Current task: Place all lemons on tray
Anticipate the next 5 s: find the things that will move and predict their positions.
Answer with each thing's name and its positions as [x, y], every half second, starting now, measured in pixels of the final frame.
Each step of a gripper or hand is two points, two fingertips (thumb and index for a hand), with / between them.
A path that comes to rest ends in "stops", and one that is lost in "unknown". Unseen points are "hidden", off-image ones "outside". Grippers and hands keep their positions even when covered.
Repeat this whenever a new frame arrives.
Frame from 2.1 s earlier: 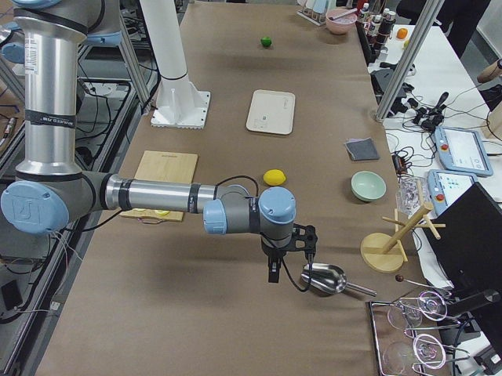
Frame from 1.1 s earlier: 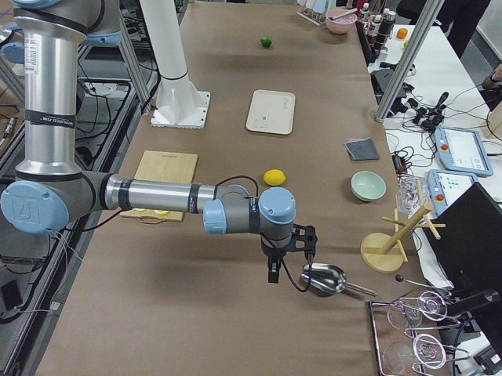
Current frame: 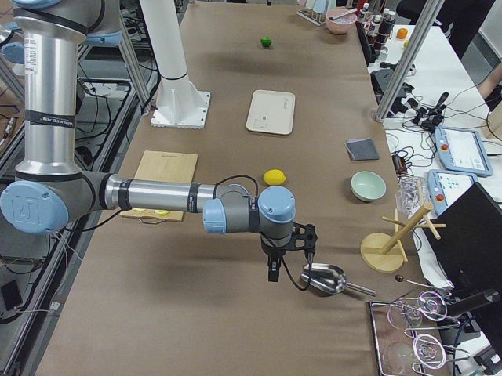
yellow lemon: [274, 178] [274, 178] [274, 178] [274, 178] [274, 178] [274, 178] [275, 177] [276, 176] [280, 159] [284, 141] [279, 132]
green lime: [266, 42] [266, 42] [266, 42] [266, 41] [265, 41] [264, 41] [276, 38] [289, 36] [296, 41] [300, 49] [296, 60]
robot's left gripper: outside/[268, 5] [269, 17]/[269, 23] [270, 27]/[269, 34] [267, 34]/[266, 41] [265, 40]/[264, 45] [262, 40]/[262, 44] [267, 39]/[268, 43] [286, 35]/[287, 40] [295, 37]/[296, 41] [299, 52]/[300, 58] [290, 67]/[292, 73]
robot's right gripper: [276, 248]/[274, 276] [280, 232]/[280, 259] [288, 182]/[286, 204] [279, 160]/[277, 179] [270, 163]/[270, 180] [268, 166]/[268, 183] [269, 169]/[269, 186] [272, 172]/[272, 185] [280, 158]/[280, 170] [280, 127]/[279, 138] [275, 111]/[274, 121]

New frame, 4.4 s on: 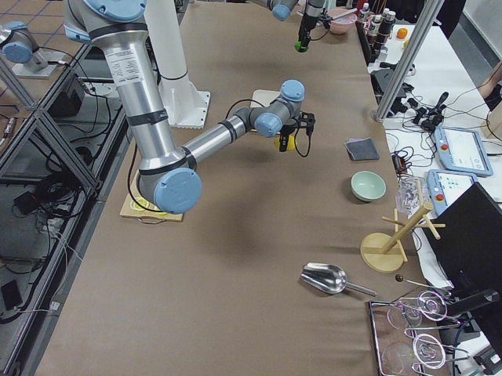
yellow lemon: [285, 143] [280, 133] [275, 124] [272, 118] stops
green lime: [300, 47] [296, 58] [292, 70] [290, 76] hidden [280, 98] stops
person's hand: outside outside outside outside outside outside outside [485, 65]/[483, 63] [494, 40]/[497, 36] [497, 32]/[500, 27] outside
robot's left gripper: [299, 50]/[300, 56] [292, 65]/[293, 71] [286, 74]/[287, 80] [283, 80]/[284, 86] [280, 90]/[281, 96] [279, 87]/[282, 97] [289, 65]/[292, 74] [296, 31]/[298, 40] [296, 3]/[297, 10] outside outside
robot's right gripper: [282, 131]/[280, 143] [275, 112]/[274, 122] [272, 111]/[271, 121] [279, 111]/[276, 125] [289, 131]/[285, 148] [294, 160]/[292, 180] [294, 191]/[297, 214] [295, 217]/[297, 244] [286, 242]/[288, 271] stops

